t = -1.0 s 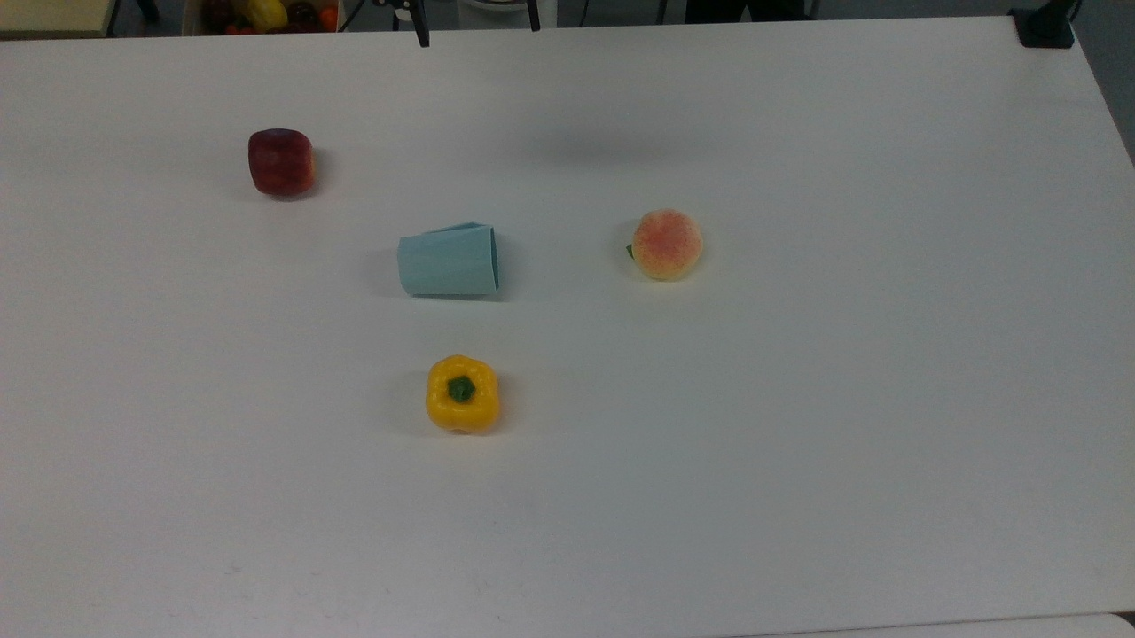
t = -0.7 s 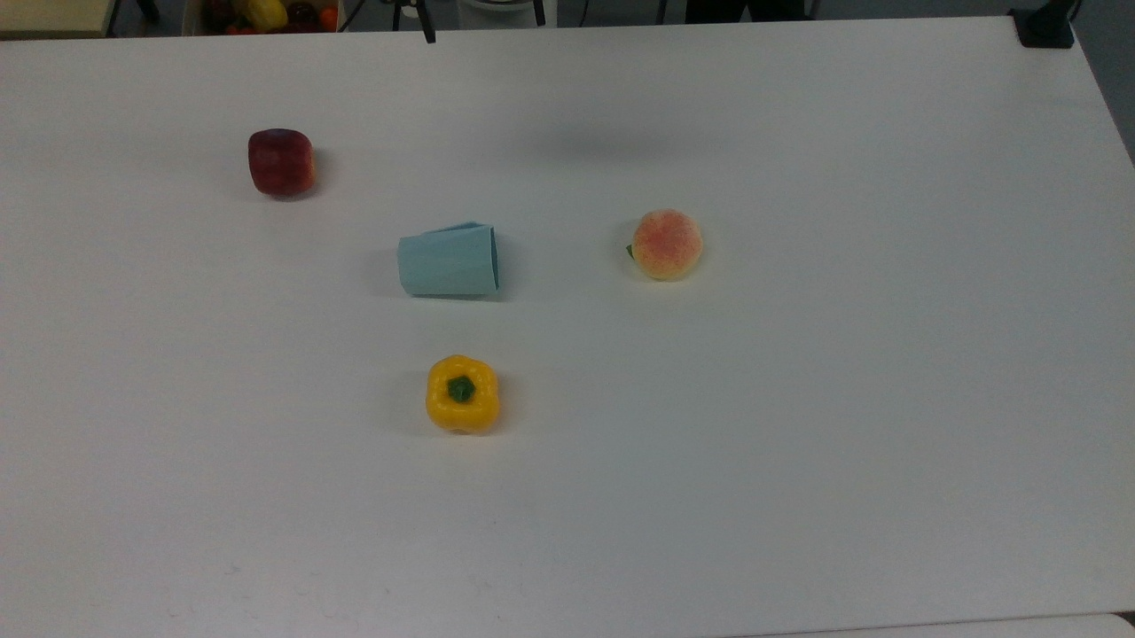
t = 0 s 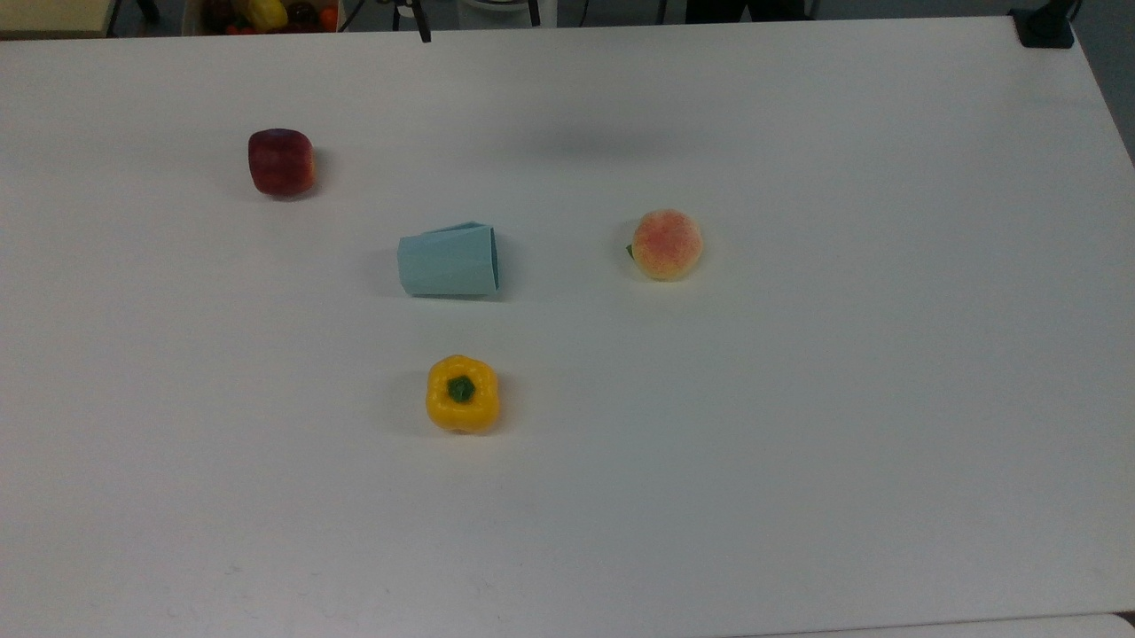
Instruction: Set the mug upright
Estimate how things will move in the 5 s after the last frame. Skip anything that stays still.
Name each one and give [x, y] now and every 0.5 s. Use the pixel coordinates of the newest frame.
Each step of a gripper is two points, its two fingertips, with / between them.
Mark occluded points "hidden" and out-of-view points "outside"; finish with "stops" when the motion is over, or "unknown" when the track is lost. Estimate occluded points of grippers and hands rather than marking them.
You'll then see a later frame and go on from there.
gripper: [432, 39]/[529, 23] [419, 36]/[517, 21] [413, 34]/[511, 20] [413, 34]/[511, 20] [401, 31]/[500, 19] [399, 23]/[497, 13] [447, 64]/[539, 73] [460, 173]/[542, 195] [477, 224]/[549, 243] [442, 239]/[509, 258] [418, 243]/[465, 255]

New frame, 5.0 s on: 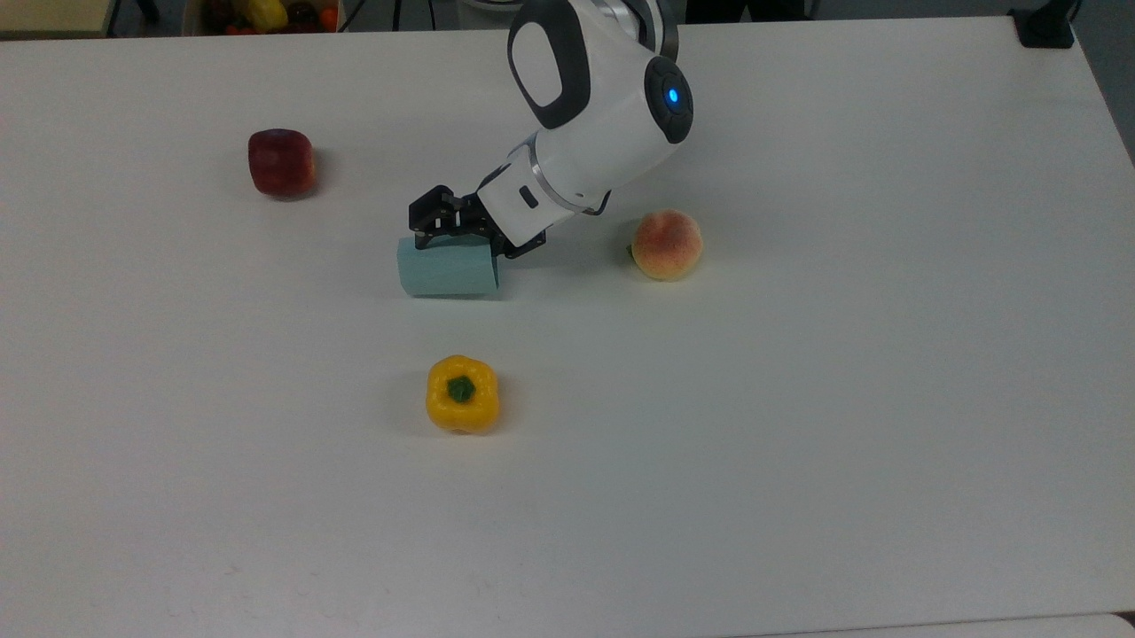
light blue faceted mug: [449, 260] [437, 255] [446, 243] [470, 236] [508, 233] [506, 237] [512, 233] stops
gripper: [418, 242]/[468, 256] [434, 245]/[435, 246] [437, 230]/[437, 230] [463, 224]/[463, 224] [499, 223]/[499, 223] [484, 237]/[484, 237] [491, 237]/[491, 237] [480, 241]/[505, 228] [461, 184]/[526, 138] [417, 38]/outside outside

